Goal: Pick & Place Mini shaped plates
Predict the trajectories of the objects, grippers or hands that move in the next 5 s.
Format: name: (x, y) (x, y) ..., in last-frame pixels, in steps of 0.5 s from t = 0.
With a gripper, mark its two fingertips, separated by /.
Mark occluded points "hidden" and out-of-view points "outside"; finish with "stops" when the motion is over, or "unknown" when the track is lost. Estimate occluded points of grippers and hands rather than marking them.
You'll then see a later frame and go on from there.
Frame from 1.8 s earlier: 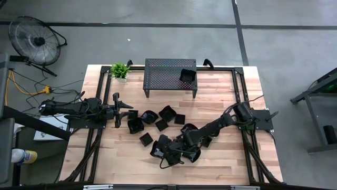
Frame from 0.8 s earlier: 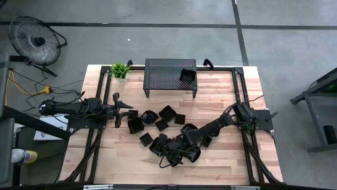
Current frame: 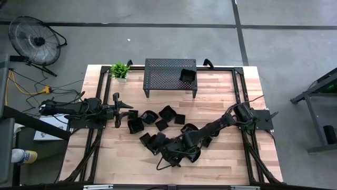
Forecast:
black square mini plate: (155, 144) (157, 130) (162, 113) (168, 100) (178, 83) (186, 71) (189, 67) (189, 67) (189, 69) (188, 71) (188, 74)
robot's right gripper: (163, 145)/(163, 145) (165, 133)/(165, 133) (167, 120)/(167, 120) (174, 107)/(174, 106) (180, 92)/(180, 92) (186, 81)/(186, 81) (189, 74)/(189, 74) (191, 73)/(191, 73) (194, 78)/(194, 78) (191, 79)/(191, 79) (191, 81)/(191, 80)

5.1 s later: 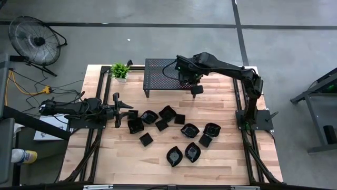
robot's right gripper: (191, 81)/(191, 80) (193, 80)/(193, 77) (193, 80)/(193, 76) (187, 93)/(186, 90) (177, 118)/(176, 114) (175, 123)/(173, 120) (173, 124)/(169, 118) (170, 122)/(167, 116) (169, 122)/(166, 116) (172, 124)/(169, 118) (170, 123)/(168, 119)

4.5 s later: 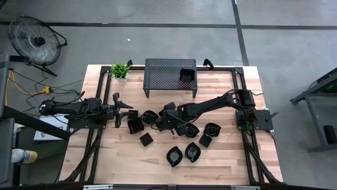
black square mini plate: (167, 113) (167, 113) (167, 113) (168, 113) (168, 113) (168, 109) (168, 102) (173, 85) (179, 75) (185, 72) (187, 72)
robot's right gripper: (172, 124)/(169, 118) (170, 123)/(168, 119) (171, 121)/(170, 118) (173, 119)/(172, 117) (173, 118)/(173, 118) (172, 117)/(172, 117) (172, 110)/(172, 109) (177, 93)/(177, 92) (182, 82)/(182, 82) (186, 79)/(186, 79) (189, 80)/(189, 79)

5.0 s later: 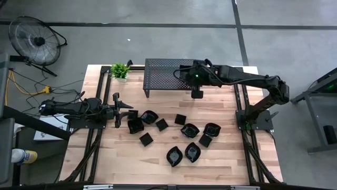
robot's right gripper: (189, 80)/(189, 79) (189, 79)/(189, 79) (188, 75)/(188, 75) (188, 79)/(188, 78) (190, 80)/(190, 80) (189, 81)/(189, 78) (184, 85)/(184, 82) (179, 99)/(179, 95) (184, 110)/(184, 107) (185, 122)/(185, 119) (189, 123)/(189, 119)

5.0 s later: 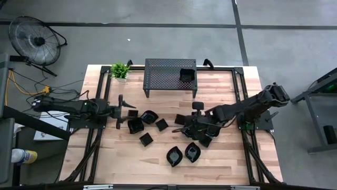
black square mini plate: (136, 126) (136, 126) (136, 126) (136, 126) (136, 125) (139, 124) (143, 120) (150, 112) (152, 110) stops
robot's left gripper: (136, 107)/(135, 116) (131, 116)/(129, 123) (131, 129)/(126, 134) (133, 126)/(128, 130) (132, 127)/(129, 130) (131, 129)/(131, 129) (141, 122)/(141, 122) (146, 114)/(146, 114) (148, 110)/(148, 110) stops
robot's right gripper: (189, 123)/(189, 119) (192, 121)/(192, 118) (192, 121)/(192, 118) (192, 122)/(192, 119) (192, 122)/(192, 119) (192, 122)/(192, 119) (182, 122)/(183, 119) (174, 114)/(175, 111) (165, 121)/(166, 118) (166, 128)/(165, 126) (158, 122)/(156, 119)

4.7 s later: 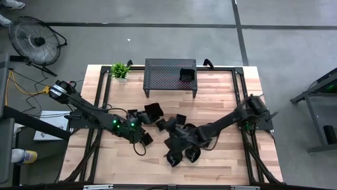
black square mini plate: (154, 112) (153, 112) (153, 112) (153, 112) (154, 112) (154, 112) (157, 108) (160, 106) (169, 91) (178, 81) (185, 73)
robot's left gripper: (150, 110)/(150, 110) (150, 110)/(150, 110) (150, 111)/(150, 111) (150, 111)/(150, 111) (150, 112)/(150, 112) (150, 112)/(150, 112) (151, 112)/(149, 112) (150, 108)/(147, 108) (144, 105)/(142, 108) (138, 104)/(137, 109) (137, 106)/(137, 111)
robot's right gripper: (163, 124)/(161, 122) (158, 121)/(156, 118) (157, 117)/(156, 116) (157, 117)/(157, 117) (157, 117)/(157, 117) (158, 117)/(158, 117) (159, 115)/(159, 115) (161, 113)/(161, 113) (169, 101)/(169, 101) (178, 90)/(178, 90) (182, 80)/(182, 80)

